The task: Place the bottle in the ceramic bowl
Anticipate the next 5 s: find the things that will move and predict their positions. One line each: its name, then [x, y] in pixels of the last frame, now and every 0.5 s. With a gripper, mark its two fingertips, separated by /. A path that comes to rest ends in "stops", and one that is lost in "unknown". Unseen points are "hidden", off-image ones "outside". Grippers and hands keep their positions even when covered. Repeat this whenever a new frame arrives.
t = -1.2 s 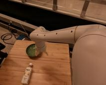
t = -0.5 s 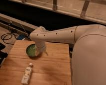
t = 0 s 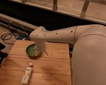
plastic bottle with white label: [27, 75] [27, 75] [27, 75] [27, 75] [27, 75] [27, 75] [27, 75] [27, 75] [29, 76] [31, 75] [32, 72]
robot's right gripper: [37, 56]/[48, 55] [37, 56]/[48, 55] [37, 56]/[48, 55] [35, 57]/[45, 55] [26, 66]/[36, 63] [26, 67]/[36, 63] [26, 69]/[36, 66] [27, 70]/[35, 68] [30, 68]/[31, 68] [31, 68]/[31, 67] [30, 63]/[31, 62]

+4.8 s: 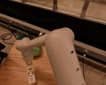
plastic bottle with white label: [31, 74] [33, 71] [33, 70] [29, 60] [25, 53] [23, 47] [25, 44] [29, 43] [33, 45] [34, 47] [33, 47]
robot's right gripper: [30, 65]/[31, 65] [31, 60]/[32, 60] [31, 60]/[32, 60] [27, 51]/[27, 51] [18, 40]/[19, 40] [18, 39]/[19, 39] [21, 37]/[21, 36] [27, 35]/[28, 34] [33, 38]/[34, 38] [31, 41]/[34, 40] [28, 41]/[37, 40]

